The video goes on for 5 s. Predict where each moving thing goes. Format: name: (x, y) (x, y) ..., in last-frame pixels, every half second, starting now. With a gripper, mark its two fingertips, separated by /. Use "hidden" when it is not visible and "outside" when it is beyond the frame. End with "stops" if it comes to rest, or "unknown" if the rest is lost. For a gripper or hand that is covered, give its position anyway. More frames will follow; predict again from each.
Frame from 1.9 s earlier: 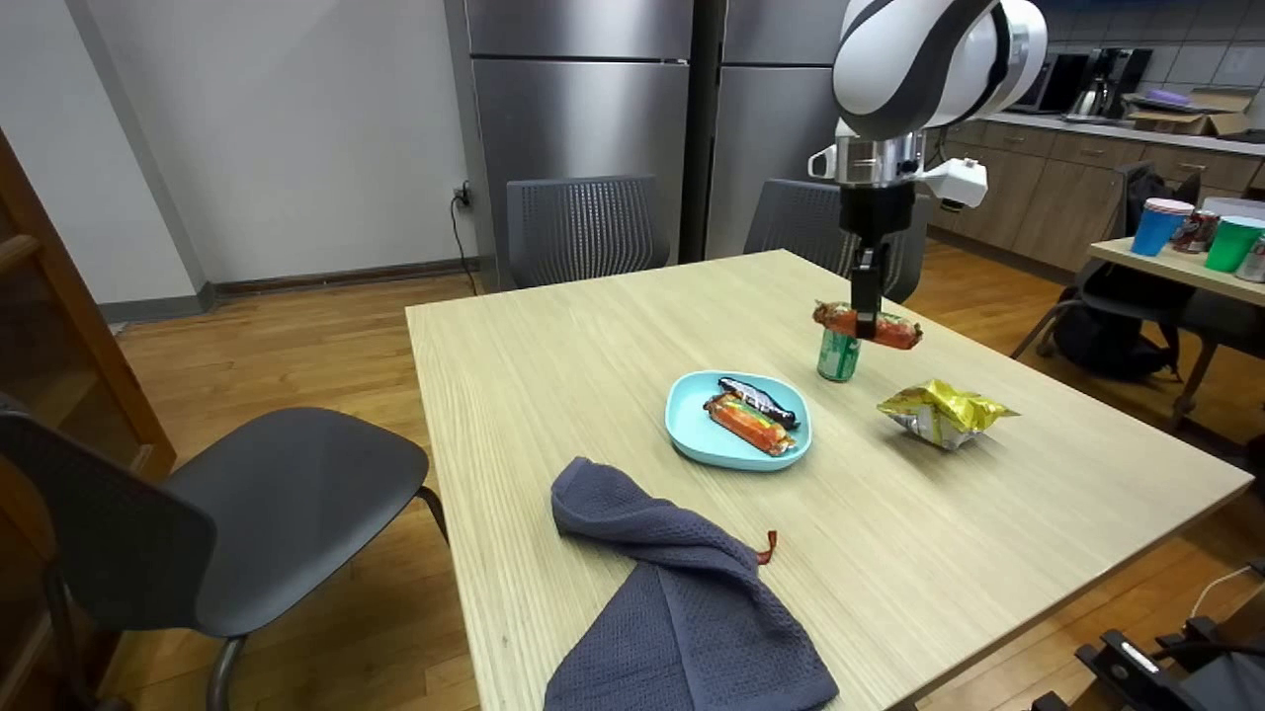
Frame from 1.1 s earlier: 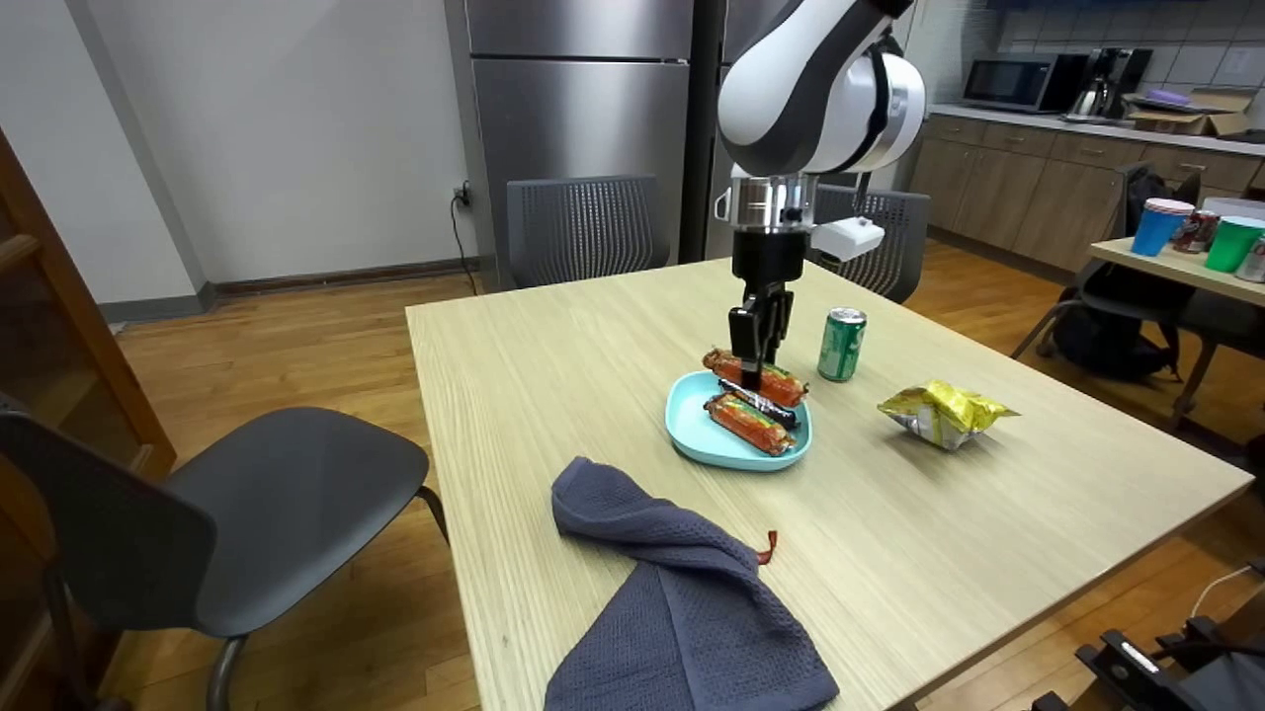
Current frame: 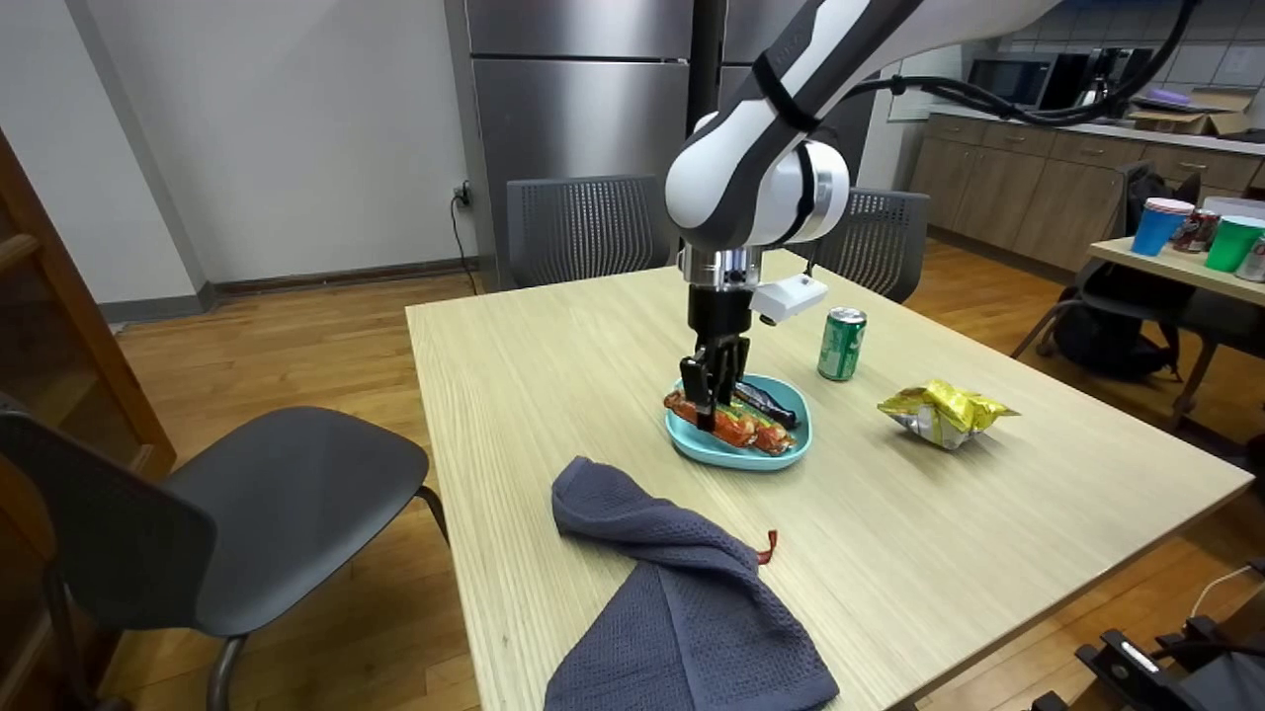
gripper: (720, 419)/(708, 430) (730, 421)/(719, 433) (740, 427)/(729, 442) (751, 399)/(735, 431) (753, 391)/(743, 428) (738, 431)/(735, 475) (716, 459)/(726, 507) (709, 483)/(732, 532) (704, 483)/(730, 527) (705, 469)/(730, 512) (705, 469)/(730, 512)

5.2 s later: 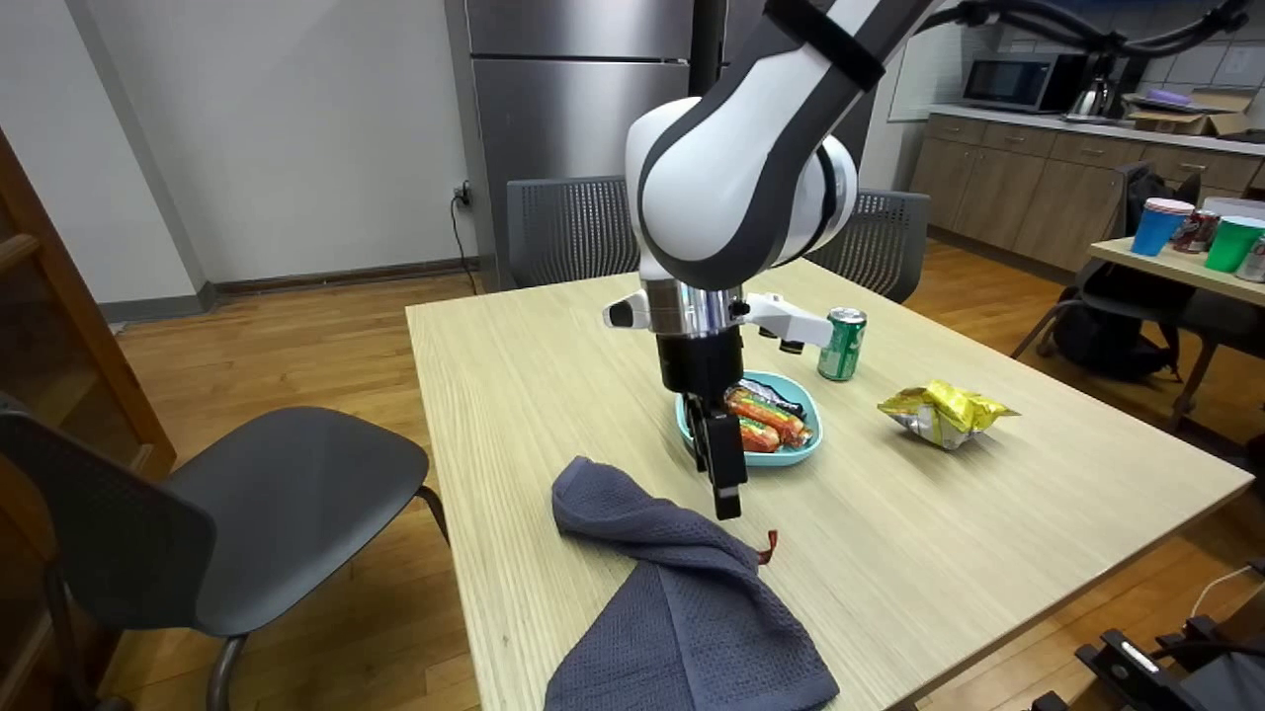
dark blue-gray towel: (684, 602) (684, 602) (684, 602) (684, 602) (684, 602) (684, 602) (685, 600) (704, 588) (723, 558) (741, 521) (759, 484)
gripper: (705, 471)/(730, 513) (684, 474)/(713, 518) (644, 498)/(677, 548) (645, 512)/(675, 564) (650, 528)/(671, 565) (659, 546)/(662, 552) (667, 507)/(668, 509) (707, 461)/(707, 463) (763, 425)/(763, 426) (763, 387)/(763, 388) (755, 342)/(755, 343)

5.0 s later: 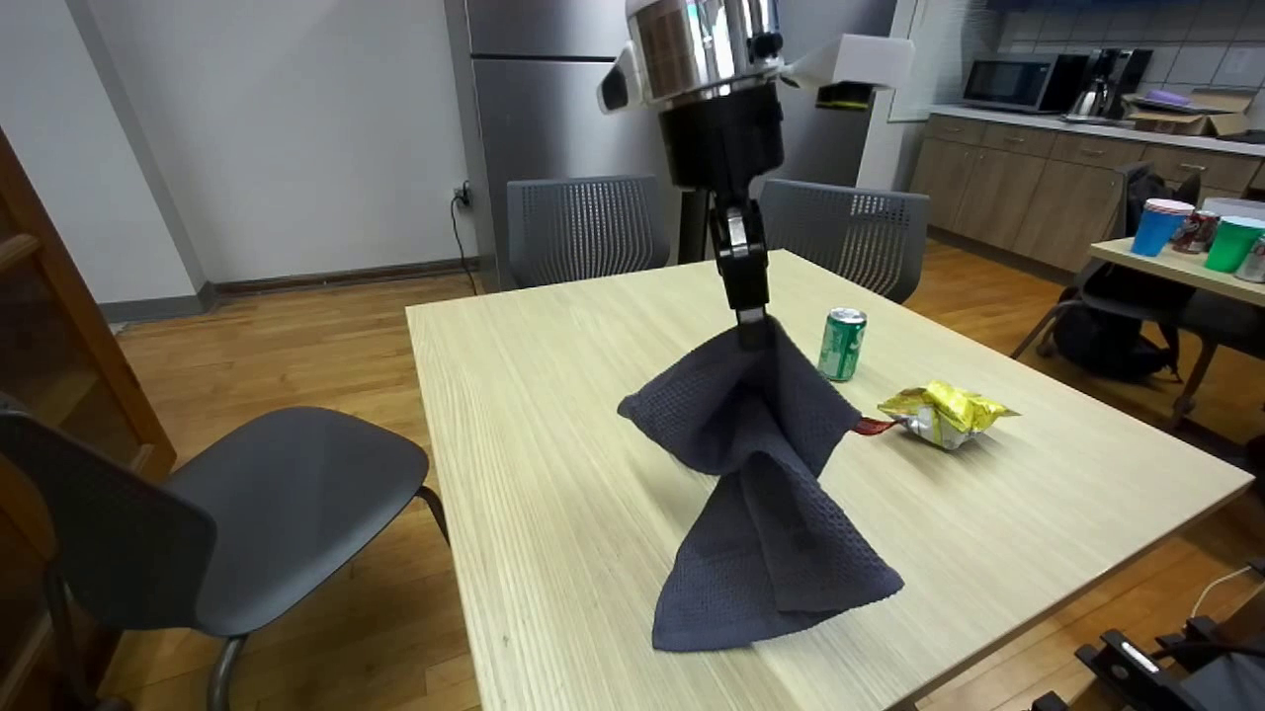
dark blue-gray towel: (759, 484) (756, 459) (753, 434) (738, 401) (710, 383) (723, 397) (761, 403) (791, 403) (791, 410) (785, 416) (793, 422)
gripper: (755, 342)/(755, 343) (745, 312)/(745, 313) (748, 292)/(749, 293) (734, 259)/(735, 261) (730, 215)/(730, 217) (760, 224)/(760, 225) (803, 231)/(803, 232) (842, 235)/(843, 236) (827, 243)/(828, 244) (819, 255)/(820, 255) (838, 258)/(839, 258)

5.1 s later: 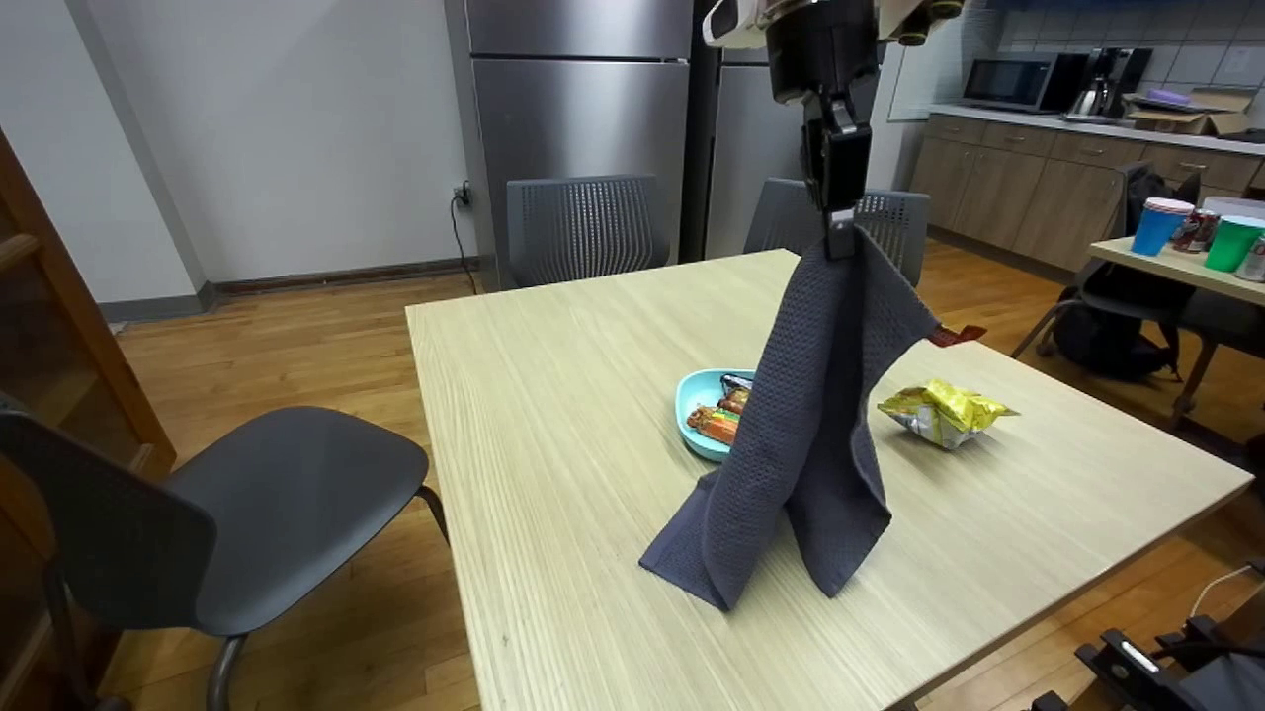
dark blue-gray towel: (795, 423) (786, 417) (775, 416) (763, 419) (755, 419) (752, 414) (749, 407) (746, 400) (745, 408) (745, 419) (745, 429)
gripper: (839, 257)/(840, 257) (817, 252)/(818, 252) (785, 257)/(785, 257) (751, 267)/(752, 268) (729, 270)/(729, 270) (745, 262)/(746, 263) (755, 253)/(755, 254) (760, 256)/(761, 257) (767, 269)/(767, 270) (764, 262)/(768, 275) (736, 254)/(744, 277)

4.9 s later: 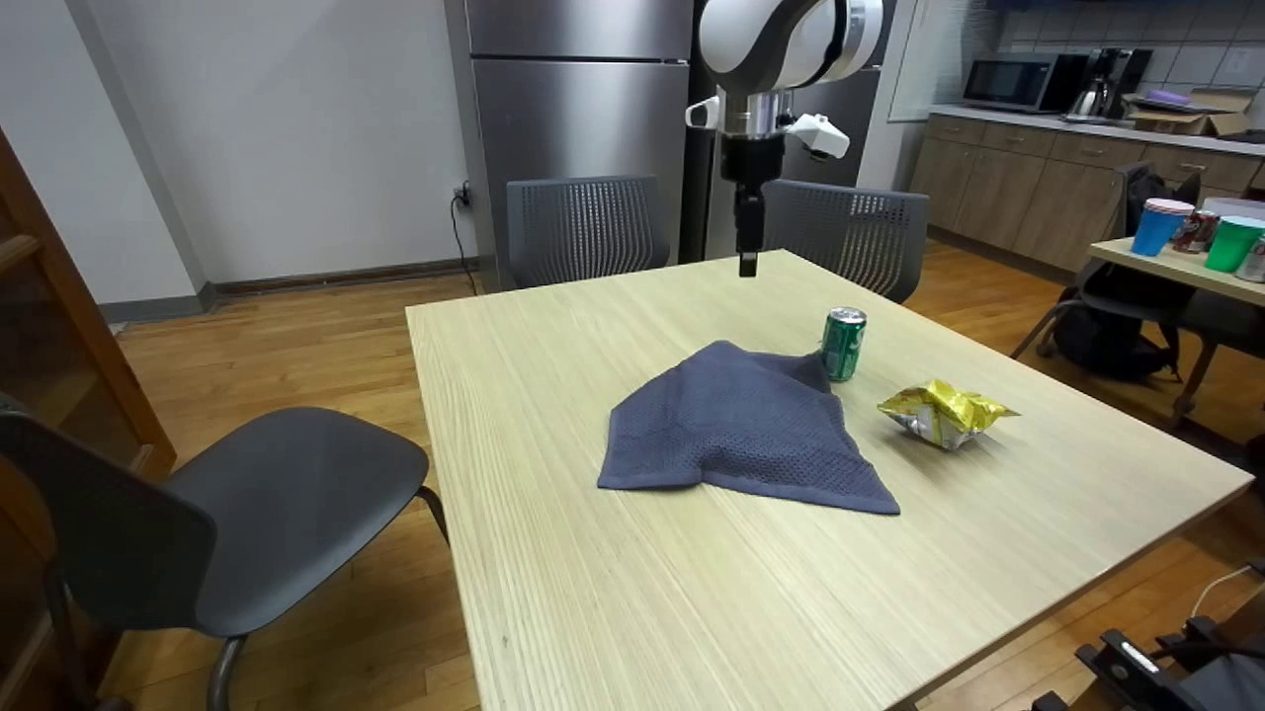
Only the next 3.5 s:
gripper: (741, 252)/(749, 275) (722, 274)/(734, 301) (731, 286)/(747, 320) (761, 310)/(767, 351) (792, 337)/(791, 384) (841, 353)/(838, 403) stops

